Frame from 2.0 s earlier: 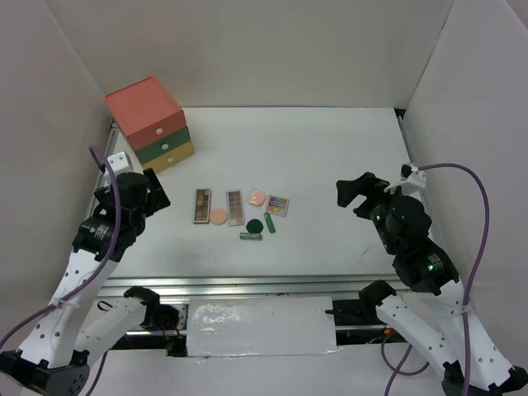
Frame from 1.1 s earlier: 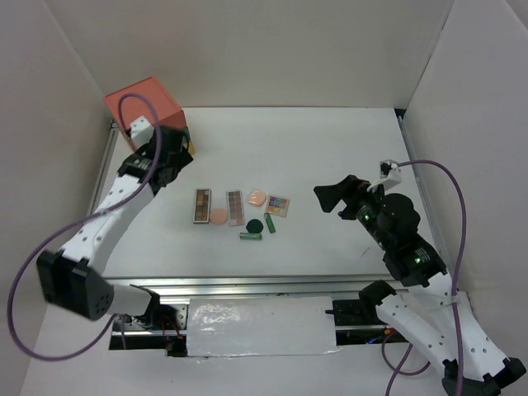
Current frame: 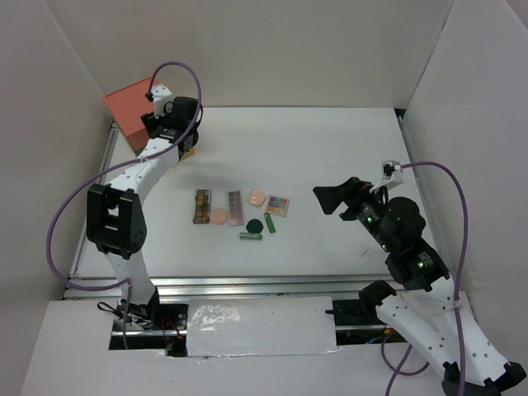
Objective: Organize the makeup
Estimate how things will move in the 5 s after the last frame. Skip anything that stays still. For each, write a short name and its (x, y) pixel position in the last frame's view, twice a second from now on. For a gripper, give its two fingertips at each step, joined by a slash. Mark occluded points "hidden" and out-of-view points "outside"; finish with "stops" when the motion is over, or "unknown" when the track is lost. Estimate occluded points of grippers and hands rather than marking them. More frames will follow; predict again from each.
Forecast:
red drawer: (149, 118) (149, 118) (149, 118) (149, 118) (149, 118) (150, 119) (154, 125) (161, 133) (165, 138) stops
robot's left gripper: (151, 135)/(167, 127) (152, 137)/(166, 131) (152, 138)/(165, 131) (152, 136)/(164, 131) (155, 134)/(162, 131) (156, 134)/(161, 132) (162, 142)/(168, 139) (172, 152)/(178, 150) (174, 159)/(194, 150) (197, 163)/(225, 155) (232, 203)/(258, 204)

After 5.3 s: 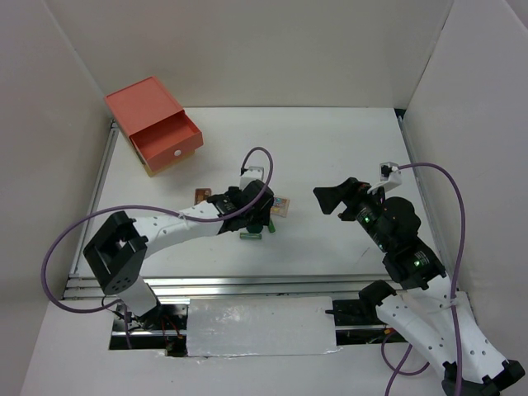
green tube: (251, 236) hidden hidden hidden (243, 254) (243, 259) hidden hidden hidden hidden hidden
robot's left gripper: (243, 213)/(264, 215) (246, 227)/(269, 235) (243, 230)/(265, 240) (244, 231)/(260, 238) (247, 244)/(252, 245) (246, 249)/(251, 251) (242, 177)/(247, 178) (192, 91)/(197, 93) (170, 112)/(175, 114) (152, 87)/(183, 88) (255, 189)/(283, 188)

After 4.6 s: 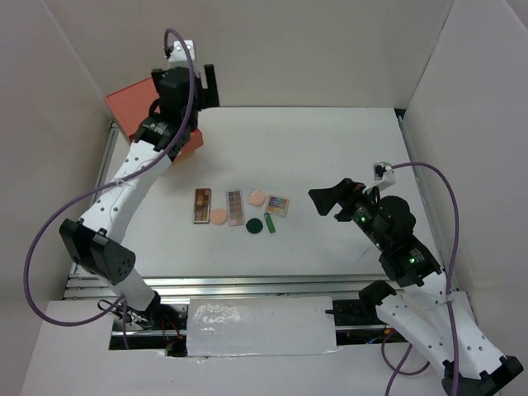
red drawer: (165, 138) (165, 138) (165, 138) (165, 138) (165, 138) (165, 138) (165, 138) (164, 137) (161, 132) (151, 121) (148, 117)
green tube: (270, 223) (270, 223) (270, 223) (271, 223) hidden hidden (177, 132) hidden hidden hidden hidden
robot's left gripper: (178, 89)/(209, 87) (254, 204)/(277, 203) (262, 220)/(279, 219) (268, 225)/(272, 224) (265, 179)/(270, 179) (173, 108)/(178, 106) (158, 125)/(182, 116) (200, 147)/(200, 147) (181, 151)/(181, 151) (171, 138)/(171, 138) (172, 157)/(183, 154)
robot's right gripper: (310, 190)/(332, 193) (325, 188)/(349, 195) (325, 188)/(349, 195) (324, 188)/(348, 195) (323, 188)/(347, 195) (321, 188)/(344, 194) (315, 190)/(339, 195) (314, 188)/(338, 193) (313, 188)/(337, 192) (311, 188)/(335, 192) (307, 190)/(331, 194)

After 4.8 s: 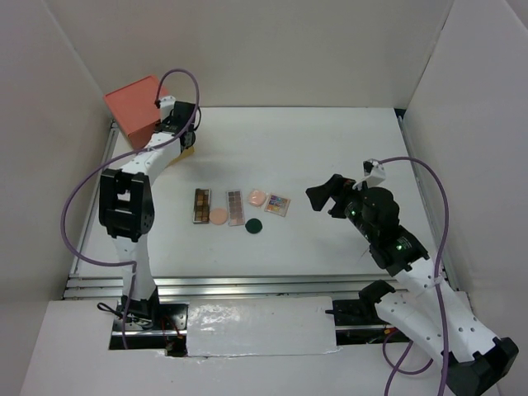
green drawer: (154, 134) (154, 134) (154, 134) (154, 134) (154, 133) (153, 133) (156, 136) (165, 147) (169, 152) stops
robot's left gripper: (169, 144)/(169, 144) (165, 160)/(180, 156) (156, 156)/(175, 150) (157, 150)/(173, 144) (158, 147)/(171, 143) (160, 145)/(165, 144) (163, 149)/(168, 147) (173, 160)/(178, 158) (171, 170)/(192, 162) (194, 179)/(219, 174) (189, 209)/(213, 202)

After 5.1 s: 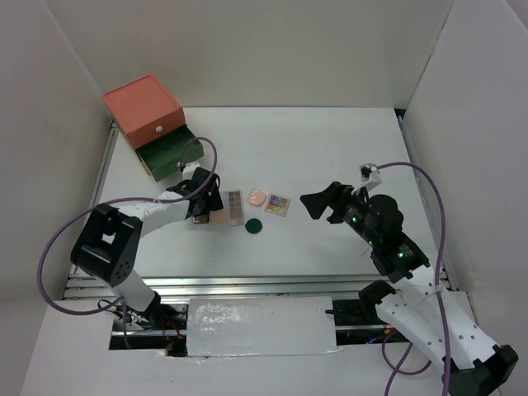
dark brown eyeshadow palette: (202, 206) (204, 207) hidden hidden hidden hidden (159, 129) hidden hidden (172, 154) (172, 154)
round peach powder puff: (219, 216) (219, 214) (230, 220) (238, 225) stops
robot's left gripper: (190, 212)/(214, 205) (193, 215)/(210, 209) (210, 212)/(227, 209) (200, 178)/(218, 175) (182, 131)/(199, 135) (151, 125)/(168, 133) (151, 135)/(167, 142) (151, 138)/(169, 146) (150, 132)/(176, 140) (232, 170)/(258, 169) (230, 207)/(255, 206)
robot's right gripper: (302, 196)/(324, 197) (302, 196)/(323, 197) (302, 196)/(323, 197) (302, 196)/(324, 196) (304, 196)/(325, 197) (304, 201)/(324, 199) (306, 201)/(325, 199) (308, 201)/(327, 198) (309, 200)/(328, 198) (313, 198)/(333, 197) (308, 195)/(332, 200)

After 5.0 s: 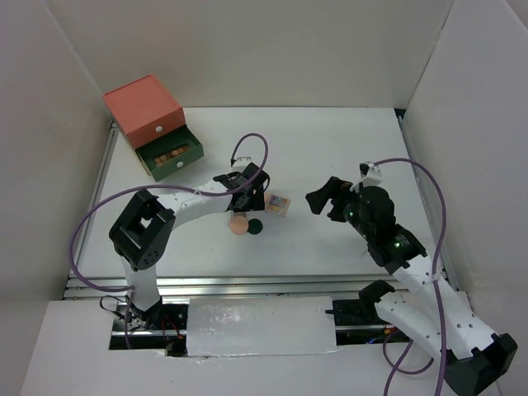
long pinkish eyeshadow palette: (239, 208) (238, 207) (234, 203) hidden (167, 130) (169, 141) (171, 151) hidden (172, 151) stops
robot's left gripper: (230, 207)/(255, 206) (224, 211)/(245, 209) (225, 204)/(240, 203) (223, 148)/(238, 155) (164, 124)/(177, 133) (164, 134)/(175, 143) (155, 127)/(175, 141) (165, 113)/(196, 109) (167, 199)/(194, 189) (171, 202)/(198, 192) (185, 202)/(210, 196)
robot's right gripper: (308, 195)/(332, 200) (305, 195)/(329, 199) (304, 195)/(328, 198) (307, 194)/(330, 197) (305, 198)/(327, 199) (304, 198)/(326, 198) (304, 197)/(326, 198) (285, 191)/(311, 198) (267, 197)/(291, 203) (268, 198)/(291, 204) (271, 203)/(292, 208)

